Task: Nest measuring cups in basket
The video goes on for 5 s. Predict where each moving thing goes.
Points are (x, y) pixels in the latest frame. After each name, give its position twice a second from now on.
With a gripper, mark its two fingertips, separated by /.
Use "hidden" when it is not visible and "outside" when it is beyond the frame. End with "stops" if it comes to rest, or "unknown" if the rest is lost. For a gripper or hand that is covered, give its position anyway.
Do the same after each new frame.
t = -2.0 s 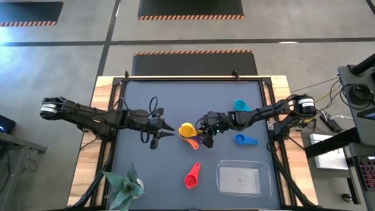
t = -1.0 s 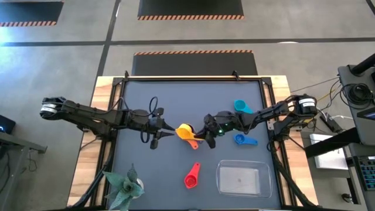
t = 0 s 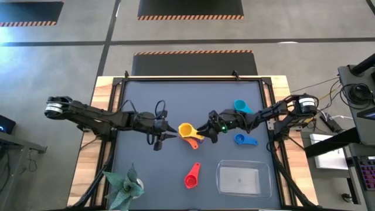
teal measuring cup: (242, 107) (242, 107) hidden (242, 107) (241, 107) (235, 105) (223, 107) (211, 117) (199, 126) (188, 133) (185, 132)
robot's right gripper: (195, 132)/(195, 128) (209, 119)/(211, 115) (235, 113)/(239, 109) (237, 113)/(244, 107) (236, 116)/(243, 109) (235, 110)/(238, 107) (219, 115)/(221, 112) (198, 129)/(200, 124) (192, 137)/(193, 133) (191, 136)/(193, 132) (192, 148)/(192, 143)

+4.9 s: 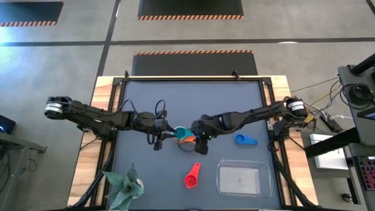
red measuring cup: (192, 176) (192, 176) (192, 176) (192, 176) (192, 178) (188, 175) (187, 175) (184, 165) (180, 140) (182, 133) (184, 133)
robot's left gripper: (177, 133)/(177, 136) (177, 133)/(177, 136) (178, 133)/(177, 136) (177, 133)/(177, 136) (177, 133)/(177, 136) (177, 133)/(177, 136) (177, 133)/(177, 136) (177, 133)/(177, 136) (172, 121)/(172, 124) (166, 121)/(167, 124) (167, 121)/(167, 124)
robot's right gripper: (192, 140)/(193, 136) (196, 172)/(194, 167) (194, 178)/(189, 170) (192, 178)/(185, 166) (194, 179)/(187, 169) (195, 179)/(187, 169) (193, 175)/(189, 170) (190, 163)/(188, 159) (188, 140)/(187, 135) (190, 137)/(190, 131) (206, 135)/(207, 127)

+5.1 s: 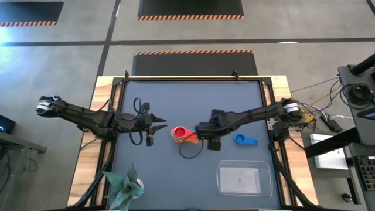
blue measuring cup: (245, 139) (245, 139) (245, 139) (244, 139) (236, 136) (229, 133) (209, 131) (190, 130) (184, 131) stops
robot's right gripper: (210, 136)/(210, 127) (235, 129)/(238, 123) (244, 139)/(246, 133) (242, 144)/(243, 135) (240, 145)/(241, 135) (235, 138)/(235, 138) (212, 127)/(212, 127) (190, 128)/(190, 128) (186, 129)/(186, 129) (185, 136)/(186, 130) (188, 136)/(187, 127)

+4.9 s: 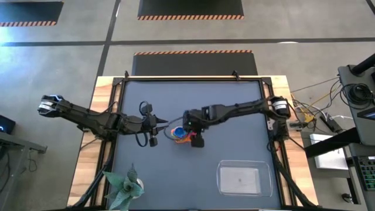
yellow measuring cup: (183, 134) (183, 134) (183, 134) (182, 135) (182, 136) (183, 135) (191, 134) (213, 149) (230, 167) (234, 173) (234, 174)
teal measuring cup: (185, 132) (185, 132) (185, 134) (184, 135) (184, 136) (184, 134) (193, 134) (215, 148) (232, 166) (235, 172) (236, 174)
red measuring cup: (183, 133) (183, 133) (183, 133) (183, 134) (183, 135) (185, 134) (194, 133) (215, 147) (232, 166) (235, 172) (236, 174)
blue measuring cup: (184, 131) (184, 131) (184, 132) (184, 134) (184, 135) (185, 134) (194, 133) (217, 147) (233, 166) (234, 172) (238, 174)
orange measuring cup: (183, 136) (183, 136) (183, 136) (182, 136) (181, 137) (182, 135) (190, 135) (212, 150) (229, 168) (234, 173) (233, 174)
purple measuring cup: (183, 135) (183, 135) (183, 135) (182, 135) (182, 136) (183, 135) (191, 134) (212, 149) (230, 167) (234, 173) (234, 174)
robot's right gripper: (188, 137)/(187, 128) (188, 132)/(188, 122) (188, 142)/(188, 130) (187, 143)/(189, 131) (187, 140)/(188, 135) (189, 140)/(189, 135) (197, 136)/(197, 131) (224, 154)/(224, 149) (245, 177)/(244, 171) (244, 181)/(244, 174) (251, 187)/(251, 179)

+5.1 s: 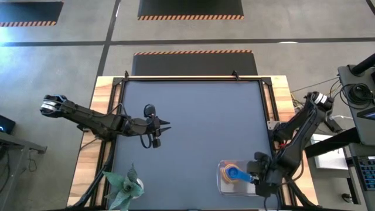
robot's left gripper: (170, 124)/(171, 127) (171, 124)/(171, 128) (168, 122)/(168, 126) (142, 112)/(142, 116) (141, 119)/(141, 122) (145, 124)/(144, 127) (147, 130)/(147, 132) (146, 138)/(146, 138) (148, 134)/(148, 134) stops
robot's right gripper: (253, 188)/(252, 180) (236, 147)/(236, 140) (212, 127)/(212, 126) (225, 118)/(225, 118) (234, 115)/(234, 115) (249, 110)/(249, 110) (244, 115)/(244, 115) (239, 118)/(239, 118) stops

